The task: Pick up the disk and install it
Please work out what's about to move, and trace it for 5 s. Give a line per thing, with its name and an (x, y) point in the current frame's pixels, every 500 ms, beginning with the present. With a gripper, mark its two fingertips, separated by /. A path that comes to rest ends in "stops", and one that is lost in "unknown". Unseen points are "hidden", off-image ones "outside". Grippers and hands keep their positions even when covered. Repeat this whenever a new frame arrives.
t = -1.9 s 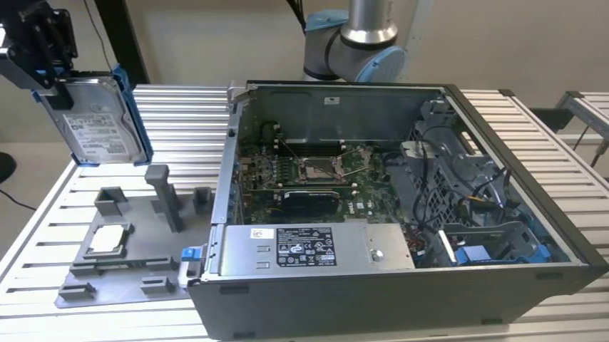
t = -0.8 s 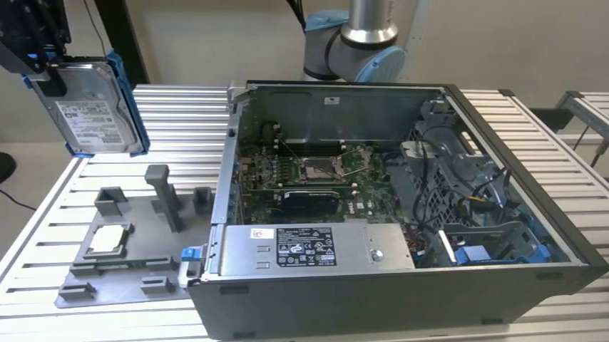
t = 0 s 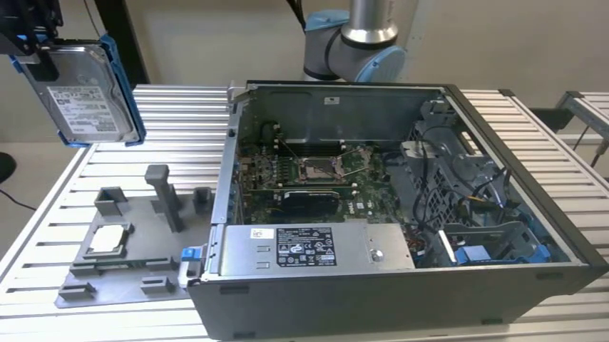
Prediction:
hard disk in blue caddy: (80, 93) (76, 84) (72, 76) (69, 68) (64, 60) (60, 52) (58, 47) (56, 43) (54, 39) (55, 39) (59, 39)
gripper: (54, 73)/(54, 73) (50, 65)/(50, 65) (45, 55)/(45, 55) (40, 46)/(40, 46) (35, 37)/(35, 37) (30, 29)/(30, 29) (25, 21)/(25, 21) (22, 15)/(22, 15) (22, 15)/(22, 15) (22, 15)/(22, 15) (28, 15)/(28, 15)

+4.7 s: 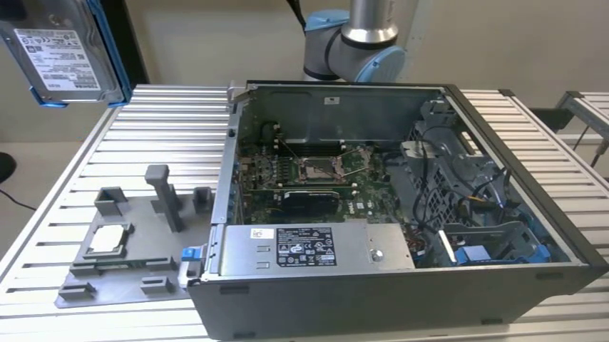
hard disk in blue caddy: (55, 39) (62, 39) (70, 39) (77, 39) (85, 40) (93, 40) (103, 40) (118, 41) (134, 41) (151, 41) (167, 42)
gripper: (24, 15)/(24, 15) (31, 15)/(31, 15) (40, 15)/(40, 15) (49, 15)/(49, 15) (55, 15)/(55, 15) (61, 15)/(61, 15) (69, 15)/(69, 15) (85, 16)/(85, 16) (104, 16)/(104, 16) (122, 16)/(122, 16) (141, 17)/(141, 17)

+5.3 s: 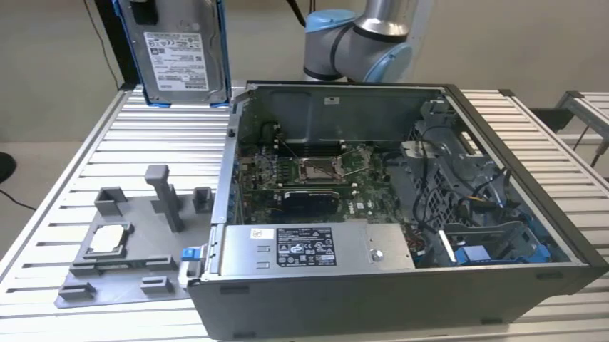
hard disk in blue caddy: (177, 42) (193, 42) (210, 42) (226, 43) (241, 43) (254, 44) (266, 45) (279, 45) (290, 49) (300, 53) (310, 56)
gripper: (153, 17)/(153, 17) (172, 17)/(172, 17) (189, 17)/(189, 17) (206, 18)/(206, 18) (222, 18)/(222, 18) (236, 19)/(236, 19) (250, 19)/(250, 19) (261, 20)/(261, 20) (271, 23)/(271, 23) (280, 27)/(280, 27) (290, 30)/(290, 30)

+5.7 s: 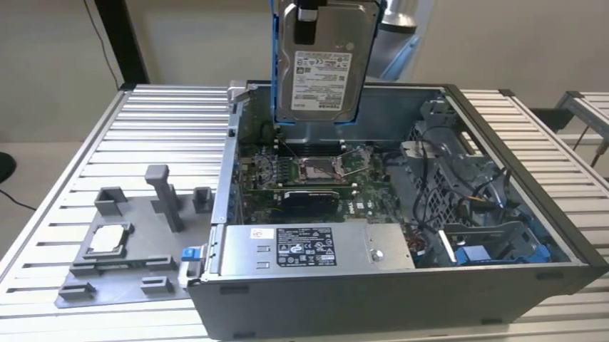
hard disk in blue caddy: (324, 62) (332, 65) (341, 69) (350, 72) (359, 76) (367, 79) (375, 83) (382, 87) (391, 91) (400, 96) (409, 101)
gripper: (304, 35)/(304, 35) (313, 38)/(313, 38) (322, 41)/(322, 41) (331, 44)/(331, 44) (340, 47)/(340, 47) (348, 50)/(348, 50) (357, 54)/(357, 54) (365, 58)/(365, 58) (373, 61)/(373, 61) (382, 65)/(382, 65) (392, 70)/(392, 70)

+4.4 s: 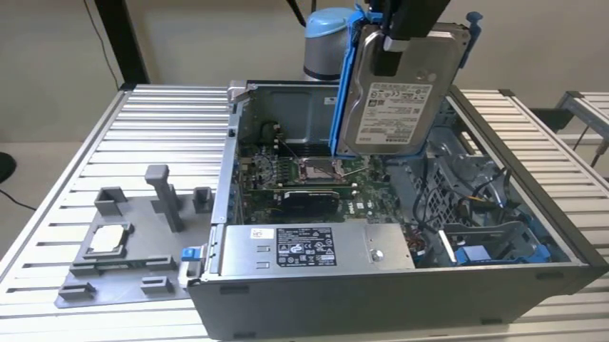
hard disk in blue caddy: (398, 95) (407, 100) (417, 105) (426, 110) (434, 113) (438, 116) (442, 118) (447, 120) (451, 122) (456, 123) (461, 124)
gripper: (380, 64)/(380, 64) (390, 69)/(390, 69) (400, 73)/(400, 73) (409, 77)/(409, 77) (418, 81)/(418, 81) (427, 85)/(427, 85) (434, 88)/(434, 88) (436, 89)/(436, 89) (437, 89)/(437, 89) (437, 89)/(437, 89) (442, 91)/(442, 91)

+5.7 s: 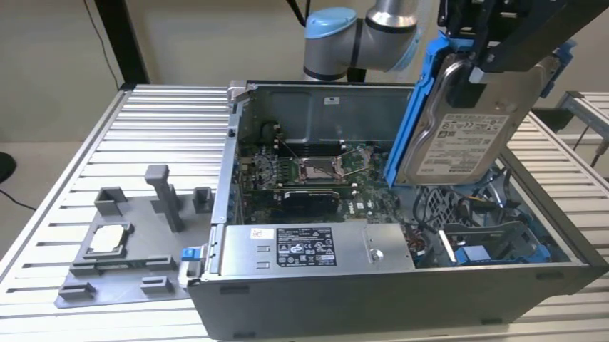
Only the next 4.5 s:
hard disk in blue caddy: (468, 126) (479, 129) (490, 131) (501, 134) (507, 135) (509, 136) (509, 136) (511, 136) (515, 138) (519, 140)
gripper: (454, 93)/(454, 93) (464, 95)/(464, 95) (477, 98)/(477, 98) (488, 101)/(488, 101) (497, 103)/(497, 103) (498, 103)/(498, 103) (498, 103)/(498, 103) (499, 103)/(499, 103) (502, 105)/(502, 105) (509, 107)/(509, 107)

